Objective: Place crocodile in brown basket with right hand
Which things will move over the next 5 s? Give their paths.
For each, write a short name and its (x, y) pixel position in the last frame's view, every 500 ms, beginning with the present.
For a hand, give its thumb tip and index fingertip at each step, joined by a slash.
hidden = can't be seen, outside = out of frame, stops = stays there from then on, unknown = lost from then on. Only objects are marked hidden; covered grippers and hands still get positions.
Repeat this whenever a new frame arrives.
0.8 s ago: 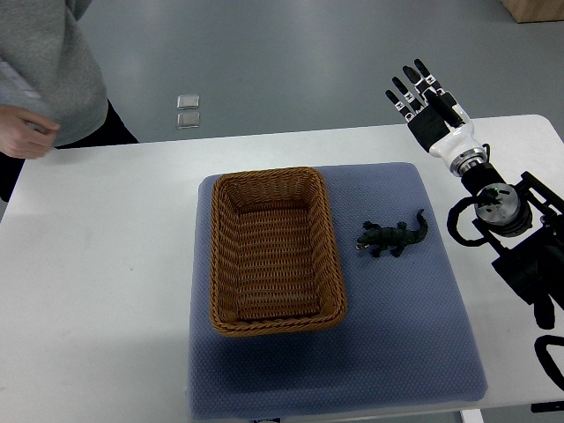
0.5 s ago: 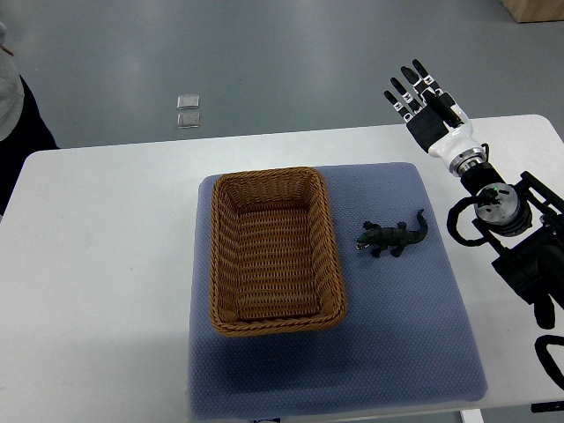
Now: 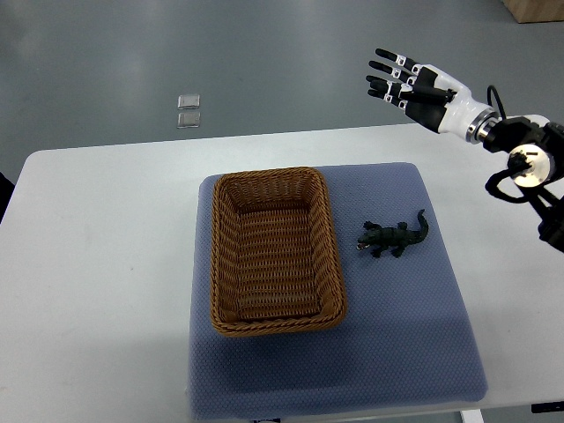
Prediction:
dark green toy crocodile: (393, 236) (393, 236) (393, 236) (393, 236) (393, 236) (394, 239) (393, 221) (390, 188) (356, 165) (289, 200) (277, 222)
right black-and-white robot hand: (399, 94)/(377, 52) (372, 152)/(338, 104) (390, 194)/(351, 149) (408, 235)/(365, 195) (409, 248)/(370, 214) (408, 255)/(373, 229) (410, 234)/(377, 212) (412, 199)/(379, 179) (381, 175)/(347, 155) (313, 209)/(281, 188) (299, 231)/(269, 210)

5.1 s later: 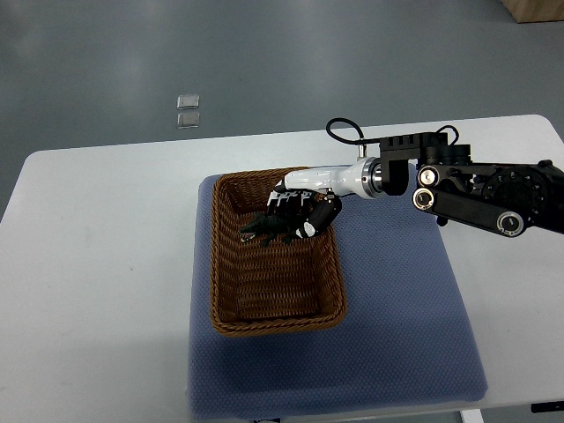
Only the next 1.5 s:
dark green toy crocodile: (276, 225) (266, 237) (277, 250) (277, 250)
right black-and-white robot hand: (298, 234)/(268, 213) (288, 246)/(253, 221) (276, 212)/(241, 158) (359, 87)/(352, 33)

